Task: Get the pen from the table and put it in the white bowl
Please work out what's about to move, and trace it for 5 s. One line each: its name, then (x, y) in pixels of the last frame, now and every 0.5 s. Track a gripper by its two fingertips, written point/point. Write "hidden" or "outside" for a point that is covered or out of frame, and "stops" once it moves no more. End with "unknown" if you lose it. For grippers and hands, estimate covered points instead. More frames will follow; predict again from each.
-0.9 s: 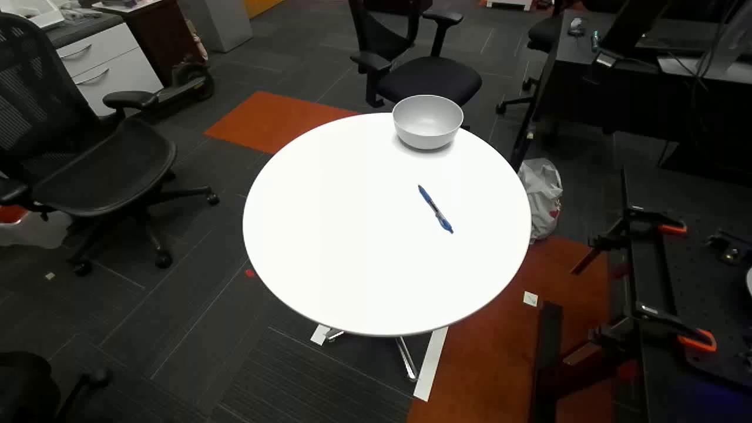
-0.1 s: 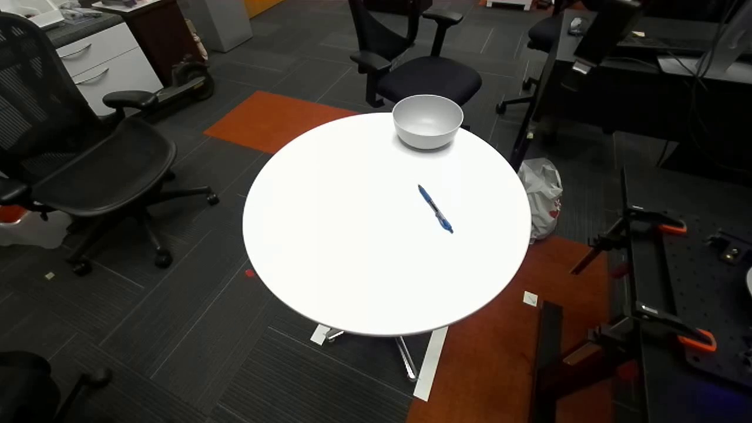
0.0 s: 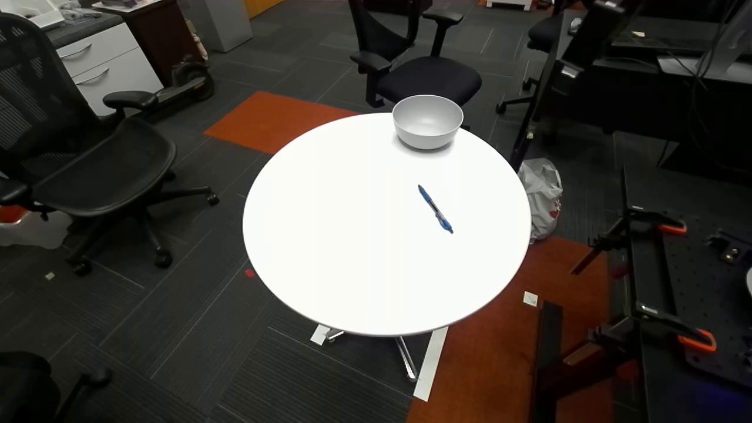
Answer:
blue pen: (436, 209) (436, 209) (436, 209) (436, 209) (435, 209) (432, 207) (428, 205) (427, 190) (436, 122) (437, 93) (425, 114)
gripper: (590, 55)/(562, 87) (519, 110)/(481, 134) (470, 149)/(432, 169) (454, 173)/(417, 194) (448, 188)/(412, 206) (438, 194)/(408, 208) (423, 199)/(414, 203) (417, 178)/(412, 180) (428, 98)/(423, 100) (433, 75)/(428, 76) (433, 77)/(418, 82)

